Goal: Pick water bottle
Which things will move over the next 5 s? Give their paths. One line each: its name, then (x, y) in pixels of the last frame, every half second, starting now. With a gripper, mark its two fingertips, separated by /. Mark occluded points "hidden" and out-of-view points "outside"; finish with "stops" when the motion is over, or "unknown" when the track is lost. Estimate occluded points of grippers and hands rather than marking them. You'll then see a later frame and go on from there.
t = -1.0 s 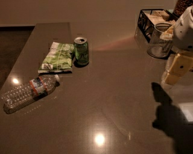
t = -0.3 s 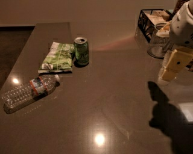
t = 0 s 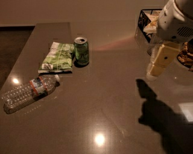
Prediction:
clear plastic water bottle: (30, 92) (30, 92) (30, 92) (30, 92) (30, 92) (30, 92) (30, 92) (30, 92) (31, 91) (33, 89) (34, 81)
robot gripper with yellow fingers: (150, 79)/(144, 30) (129, 74)/(120, 26) (107, 75)/(95, 27) (84, 82)/(70, 33) (64, 91)/(49, 42) (53, 100)/(37, 53) (41, 110)/(25, 64) (38, 105)/(27, 74) (34, 99)/(28, 83) (36, 96)/(31, 81) (38, 88)/(33, 73)

